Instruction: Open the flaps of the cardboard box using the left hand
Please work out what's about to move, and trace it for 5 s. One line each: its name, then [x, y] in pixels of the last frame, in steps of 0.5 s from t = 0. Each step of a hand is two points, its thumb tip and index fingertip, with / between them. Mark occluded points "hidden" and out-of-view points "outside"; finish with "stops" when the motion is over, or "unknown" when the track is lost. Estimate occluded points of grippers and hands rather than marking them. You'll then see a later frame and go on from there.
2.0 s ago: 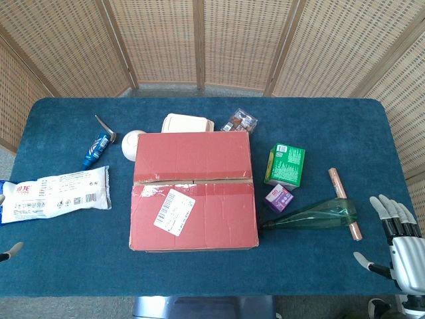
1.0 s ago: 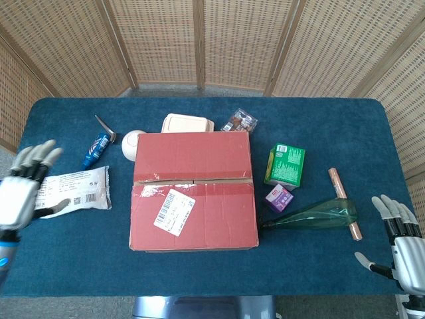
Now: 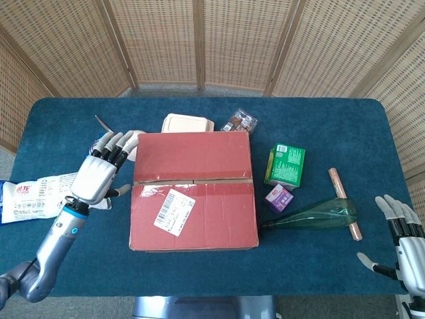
left robot hand: [129, 187]/[137, 142] [135, 172]/[141, 127] [137, 150]/[144, 101] [149, 113]/[162, 62] [162, 122]/[176, 74] [147, 157]/[167, 114] [147, 200]/[166, 155] [151, 217]/[166, 171] [154, 225]/[156, 183] [150, 243]/[154, 208] [145, 269]/[155, 239]
right robot hand: [359, 255]/[377, 198] [360, 255]/[378, 199] [360, 256]/[379, 200] [360, 256]/[378, 200] [363, 254]/[382, 198] [357, 255]/[372, 198] [354, 256]/[369, 200] stops

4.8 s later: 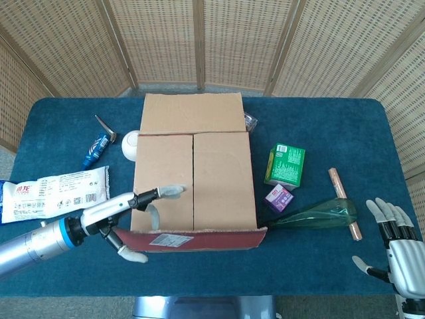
left robot hand: [147, 259]/[155, 229] [144, 283]/[154, 254] [152, 260]/[161, 221] [171, 225]/[188, 181] [186, 209]/[212, 167] [195, 205]/[221, 166] [202, 197]/[227, 154] [226, 188]/[255, 143] [261, 183]/[292, 136] [252, 187]/[282, 141] [212, 197]/[222, 163]
right robot hand: [354, 258]/[368, 202] [354, 258]/[368, 201] [353, 259]/[367, 203] [354, 259]/[368, 203] [357, 259]/[373, 202] [358, 258]/[374, 201] [358, 259]/[374, 201] [360, 258]/[376, 200] [360, 256]/[377, 198] [359, 255]/[376, 197] [357, 259]/[372, 201]

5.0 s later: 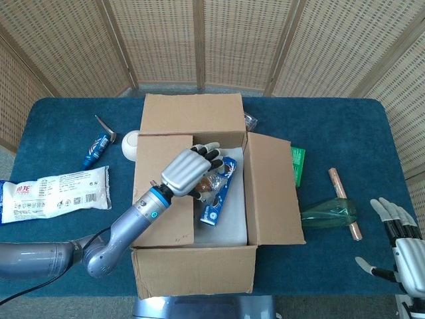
left robot hand: [212, 197]/[222, 163] [215, 203]/[225, 172] [221, 208]/[226, 176] [227, 208]/[229, 170] [228, 208]/[231, 166] [222, 209]/[225, 172] [212, 209]/[213, 167] [211, 206]/[212, 163] [216, 207]/[215, 166] [216, 207]/[212, 172] [215, 205]/[209, 171]
right robot hand: [357, 259]/[372, 201] [357, 258]/[373, 200] [358, 258]/[374, 200] [358, 258]/[374, 200] [358, 257]/[374, 200] [360, 257]/[376, 199] stops

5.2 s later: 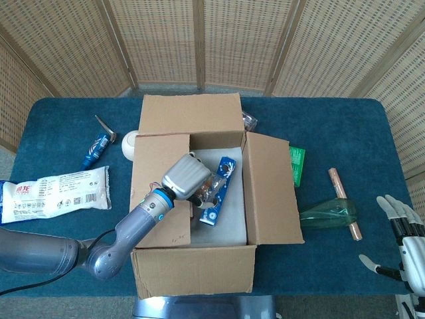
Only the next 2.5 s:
left robot hand: [214, 205]/[207, 169] [207, 201]/[201, 166] [187, 191]/[181, 161] [158, 190]/[144, 165] [124, 196]/[103, 179] [103, 203]/[82, 189]

